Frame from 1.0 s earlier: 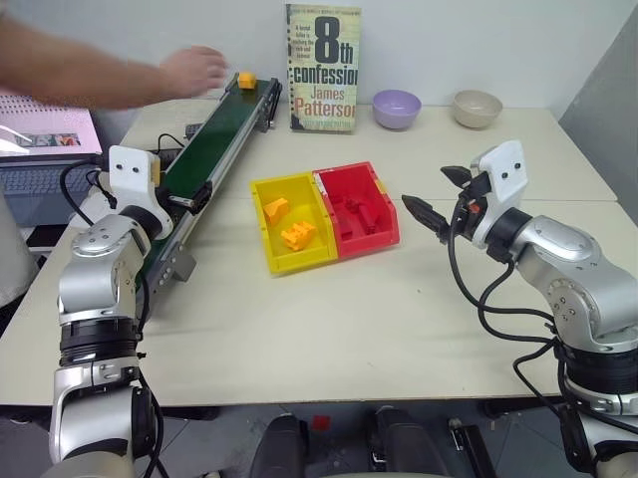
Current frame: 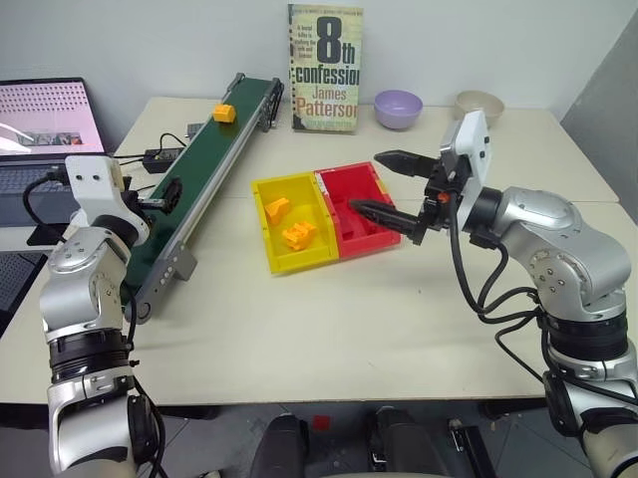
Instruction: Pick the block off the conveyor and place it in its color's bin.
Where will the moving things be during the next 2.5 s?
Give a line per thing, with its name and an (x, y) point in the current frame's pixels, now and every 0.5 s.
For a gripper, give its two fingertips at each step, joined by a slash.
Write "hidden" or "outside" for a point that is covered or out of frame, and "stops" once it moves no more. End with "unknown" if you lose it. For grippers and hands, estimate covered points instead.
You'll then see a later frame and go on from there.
yellow toy block: (224, 114) (208, 132) (192, 155) (172, 182) (151, 210) (138, 218)
left gripper: (127, 179)/(177, 181) (127, 182)/(177, 185) (125, 189)/(174, 191) (125, 200)/(173, 202) (130, 204)/(176, 206) (128, 208)/(158, 208)
right gripper: (374, 156)/(349, 203) (371, 156)/(347, 204) (363, 165)/(345, 215) (355, 176)/(339, 227) (357, 176)/(341, 228) (360, 174)/(343, 226)

